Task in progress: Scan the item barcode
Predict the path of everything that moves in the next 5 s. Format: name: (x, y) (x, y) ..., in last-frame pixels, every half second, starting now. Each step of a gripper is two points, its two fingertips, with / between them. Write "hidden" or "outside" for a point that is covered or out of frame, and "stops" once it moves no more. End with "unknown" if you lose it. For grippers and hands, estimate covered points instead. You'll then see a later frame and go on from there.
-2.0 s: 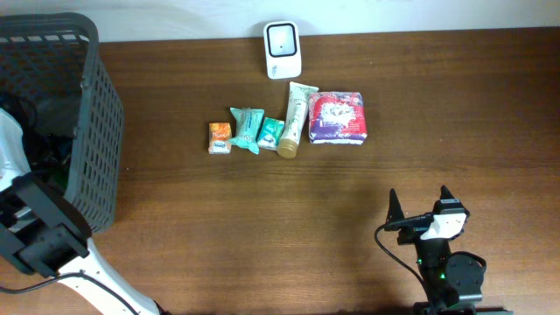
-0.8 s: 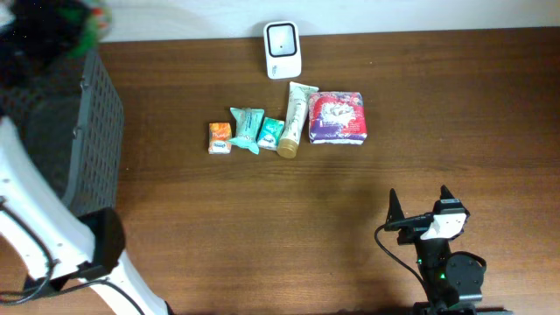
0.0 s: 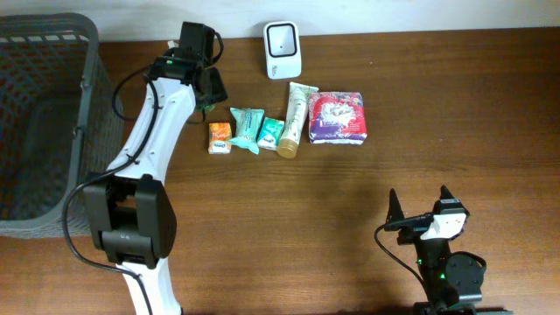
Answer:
green-lidded jar: (206, 101) (200, 130) (204, 141) (211, 141) stops
small orange tissue pack: (220, 138) (220, 138) (225, 140) (235, 141) stops
mint green wipes packet: (246, 129) (246, 129) (247, 129) (255, 127) stops
small teal tissue pack: (270, 133) (270, 133) (271, 132) (278, 126) stops
purple and red soft package: (337, 117) (337, 117) (337, 117) (337, 117) (337, 117) (337, 117) (337, 117) (337, 117) (342, 117) (368, 115) (360, 119)
robot's left gripper: (189, 99)/(214, 91) (189, 131)/(213, 121) (191, 143)/(214, 131) (200, 142)/(225, 129) (178, 108)/(217, 86) (147, 113)/(194, 95) stops
robot's right gripper: (394, 190)/(440, 187) (394, 190)/(440, 187) (394, 190)/(440, 187) (394, 190)/(440, 187) (394, 190)/(440, 187) (394, 190)/(440, 187) (398, 193)/(431, 168) (356, 92)/(392, 91) (352, 128)/(367, 136) (372, 127)/(372, 127) (389, 123)/(390, 123)

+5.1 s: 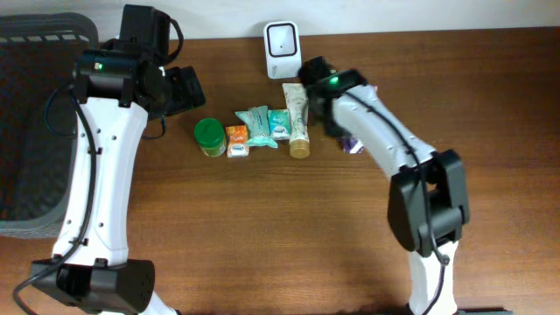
purple and red soft package: (357, 120) (328, 123) (328, 123) (364, 114) (385, 128) (333, 144) (333, 144) (338, 77) (300, 45) (405, 35) (491, 98)
robot's right gripper: (352, 126)/(370, 123) (326, 100)/(366, 98) (342, 111)/(358, 119) (362, 115)/(362, 115) (418, 123)/(418, 123) (314, 104)/(343, 98) (346, 143)/(364, 148) (354, 77)/(354, 77) (285, 43)/(285, 43) (450, 40)/(450, 41) (547, 102)/(558, 129)

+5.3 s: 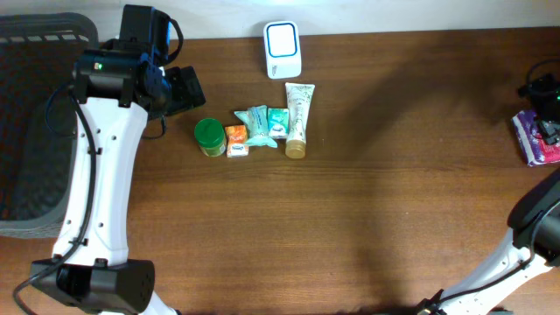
white tube with gold cap: (297, 120) (297, 120) (303, 120) (308, 119) (315, 125) (301, 73) (360, 47) (476, 91) (511, 131) (506, 137) (506, 137)
robot's right gripper: (518, 90)/(537, 124) (323, 84)/(353, 88) (303, 120)/(310, 120) (311, 123)/(311, 123) (310, 116)/(310, 117) (303, 45)/(304, 45) (307, 33)/(307, 33) (494, 93)/(494, 93) (495, 120)/(535, 121) (312, 73)/(333, 66) (280, 118)/(296, 121)

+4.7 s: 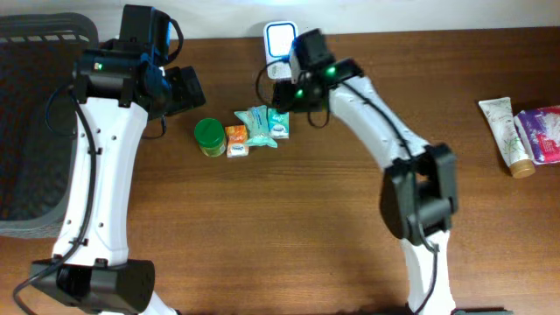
small teal tissue pack: (278, 123) (278, 124) (283, 113) (292, 110) (319, 144) (315, 142) (311, 141) (312, 140) (326, 141) (326, 142) hidden
robot's right gripper: (275, 105)/(297, 104) (281, 125)/(286, 126) (293, 110)/(293, 111) (290, 107)/(290, 107) (324, 137)/(350, 153) (302, 125)/(331, 125) (322, 139)/(323, 139) (321, 138)/(324, 140) (319, 130)/(349, 139) (331, 146)/(332, 146) (371, 129)/(373, 129)

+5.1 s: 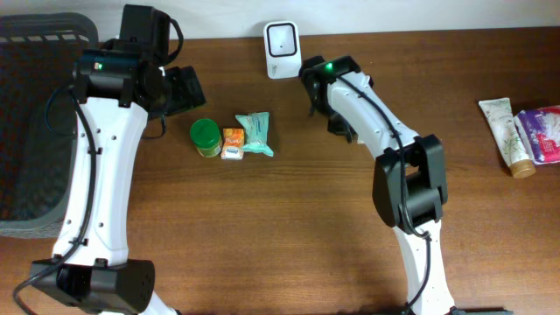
mint green wipes packet: (255, 134) (255, 134) (255, 134) (255, 134) (255, 134) (255, 134) (255, 134) (266, 134) (284, 135) (297, 136) (290, 135)
small teal tissue pack: hidden (350, 140) (350, 140) (336, 117) (283, 25) hidden (481, 119) (479, 128) stops
robot's right gripper: (368, 131)/(370, 130) (305, 141)/(329, 142) (360, 126)/(375, 124) (349, 132)/(349, 132) (275, 27)/(275, 27) (411, 53)/(411, 53) (472, 116)/(514, 126) (288, 98)/(319, 98) (265, 134)/(287, 135) (294, 131)/(317, 125) (286, 145)/(305, 138)

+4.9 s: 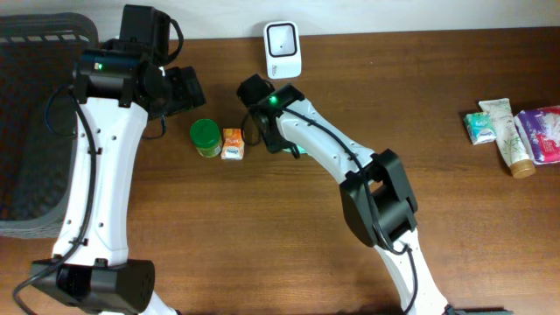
mint green wipes packet: (290, 136) (293, 129) (305, 90) (294, 44) (283, 25) (282, 26) (276, 10) (427, 87) (463, 137) (484, 168) (484, 168)
robot's right gripper: (283, 143)/(303, 135) (293, 131)/(298, 131) (324, 132)/(325, 133) (292, 25)/(292, 25) (287, 29)/(288, 29) (291, 43)/(292, 43) (283, 22)/(283, 22) (430, 90)/(430, 90) (481, 129)/(525, 136) (348, 86)/(384, 84) (248, 110)/(269, 114)

